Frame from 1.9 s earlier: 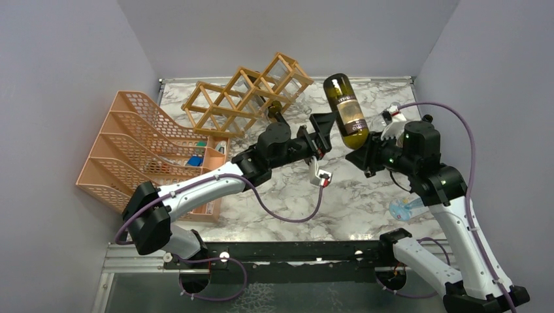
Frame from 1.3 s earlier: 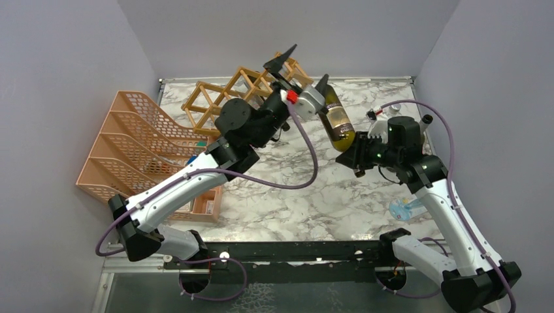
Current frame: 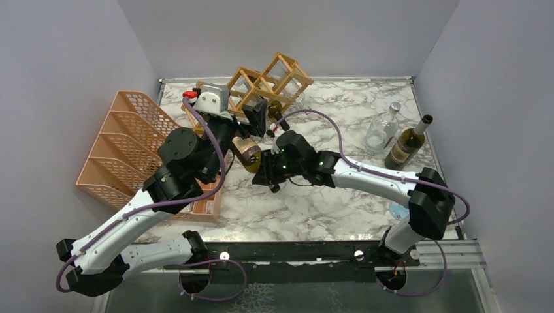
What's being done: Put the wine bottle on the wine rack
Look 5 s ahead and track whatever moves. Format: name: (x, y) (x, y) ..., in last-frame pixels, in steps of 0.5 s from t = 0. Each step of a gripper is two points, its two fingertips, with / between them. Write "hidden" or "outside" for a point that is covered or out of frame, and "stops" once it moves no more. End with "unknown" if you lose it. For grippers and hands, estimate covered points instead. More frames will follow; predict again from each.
green wine bottle with brown and gold label: (248, 156) (238, 152) (231, 148) (224, 144) (218, 137) (215, 124) (211, 115) stops
robot's left gripper: (231, 92)/(265, 100) (220, 95)/(255, 102) (220, 98)/(255, 104) (219, 98)/(254, 104) (217, 97)/(253, 104) (216, 99)/(252, 106) (213, 98)/(249, 105) (213, 98)/(249, 104) (207, 105)/(242, 111) (224, 128)/(255, 136) (240, 134)/(269, 144)
robot's right gripper: (253, 182)/(259, 180) (242, 179)/(248, 178) (234, 175)/(241, 175) (225, 168)/(231, 167) (220, 158)/(226, 157) (217, 146)/(225, 145) (212, 134)/(223, 133) (216, 137)/(233, 134) (254, 123)/(273, 119) (337, 104)/(364, 105) (384, 99)/(414, 104)

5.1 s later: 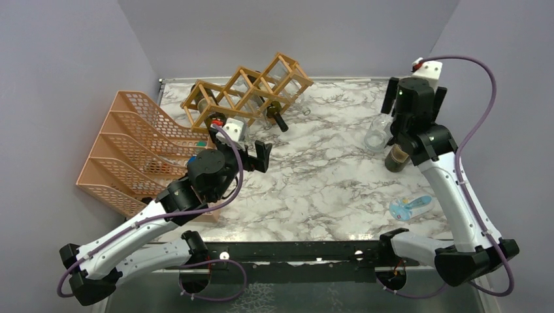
green wine bottle with brown and white label: (408, 144) (407, 146) (403, 148) (385, 153) (344, 163) (331, 170) (326, 171) (325, 172) (325, 171) (327, 154) (327, 138)
robot's left gripper: (242, 134)/(271, 144) (248, 136)/(276, 146) (249, 136)/(276, 147) (261, 138)/(287, 151) (294, 154)/(313, 171) (311, 169)/(326, 187) (312, 173)/(324, 192) (317, 173)/(327, 193) (321, 171)/(328, 191) (320, 142)/(328, 166) (328, 105)/(329, 127)
robot's right gripper: (398, 98)/(427, 105) (414, 113)/(436, 122) (418, 122)/(425, 124) (402, 124)/(409, 126) (359, 136)/(364, 135) (346, 141)/(349, 138) (342, 146)/(344, 143) (341, 147)/(343, 144) (341, 150)/(344, 143) (351, 141)/(363, 128) (368, 133)/(385, 118)

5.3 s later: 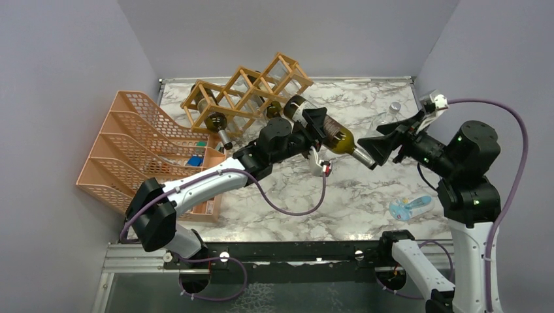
green wine bottle with brown and white label: (327, 130) (322, 121) (320, 115) (323, 115) (331, 108) (343, 99) (340, 84) (311, 80) (281, 69) (275, 74) (271, 78)
robot's left gripper: (326, 110)/(319, 126) (325, 101)/(316, 116) (329, 97)/(318, 111) (334, 100)/(322, 112) (334, 98)/(322, 113) (333, 92)/(326, 111) (296, 67)/(322, 91) (263, 89)/(294, 101) (224, 96)/(259, 102) (216, 100)/(251, 105) (221, 101)/(255, 107)
robot's right gripper: (360, 138)/(376, 126) (346, 150)/(356, 142) (341, 154)/(349, 148) (336, 153)/(342, 148) (335, 155)/(338, 152) (343, 141)/(349, 140) (337, 121)/(343, 121) (313, 118)/(318, 117) (288, 105)/(294, 103) (280, 103)/(287, 102) (279, 108)/(285, 107)

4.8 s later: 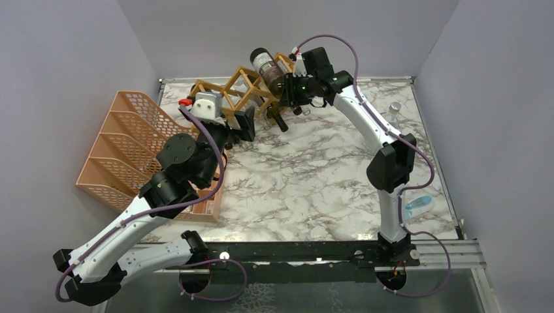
clear glass bottle: (382, 130) (382, 130) (382, 130) (382, 130) (382, 130) (382, 130) (382, 130) (380, 129) (377, 129) (368, 131) (346, 138)
robot's left gripper: (218, 101)/(253, 107) (223, 103)/(257, 110) (224, 103)/(257, 110) (224, 103)/(258, 111) (224, 105)/(258, 113) (224, 119)/(255, 127) (233, 125)/(263, 135) (234, 126)/(264, 138) (243, 128)/(271, 142) stops
robot's right gripper: (279, 106)/(285, 105) (278, 108)/(285, 107) (273, 101)/(285, 98) (274, 96)/(290, 93) (295, 85)/(315, 81) (374, 91)/(400, 96) (382, 111)/(405, 118) (383, 115)/(389, 116) (376, 115)/(393, 119) (381, 106)/(391, 108) (363, 114)/(372, 114)

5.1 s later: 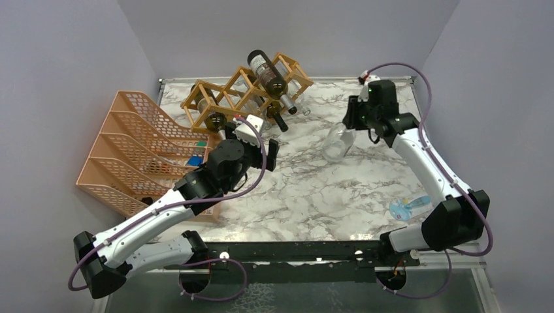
clear glass bottle: (340, 140) (309, 160) (298, 169) (295, 170) (292, 170) (289, 169) (285, 166) (287, 166) (291, 169) (290, 171) (274, 149)
robot's left gripper: (251, 135)/(278, 146) (261, 153)/(286, 161) (259, 154)/(283, 158) (257, 144)/(282, 147) (251, 141)/(276, 145) (248, 139)/(274, 143) (247, 138)/(272, 143) (244, 137)/(270, 142) (237, 132)/(264, 137) (220, 118)/(250, 121) (207, 112)/(239, 114)
robot's right gripper: (344, 121)/(353, 121) (313, 149)/(320, 146) (313, 172)/(319, 169) (313, 193)/(319, 190) (309, 208)/(316, 204) (303, 206)/(315, 200) (297, 200)/(305, 196) (298, 199)/(305, 196) (308, 200)/(315, 196) (307, 203)/(312, 199) (290, 182)/(294, 177)

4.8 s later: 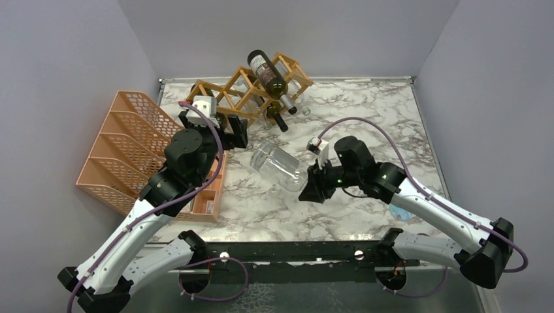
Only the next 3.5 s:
clear glass bottle: (282, 169) (261, 118) (231, 81) (228, 86) stops
robot's left gripper: (214, 117)/(245, 119) (188, 106)/(220, 106) (174, 108)/(208, 105) (174, 109)/(208, 107) (175, 111)/(209, 109) (176, 111)/(210, 109) (183, 114)/(216, 114) (179, 122)/(212, 123)
robot's right gripper: (299, 196)/(303, 191) (272, 151)/(278, 148) (236, 111)/(243, 110) (233, 114)/(240, 113) (230, 115)/(239, 113) (227, 107)/(240, 104) (235, 104)/(249, 99) (306, 127)/(324, 122)

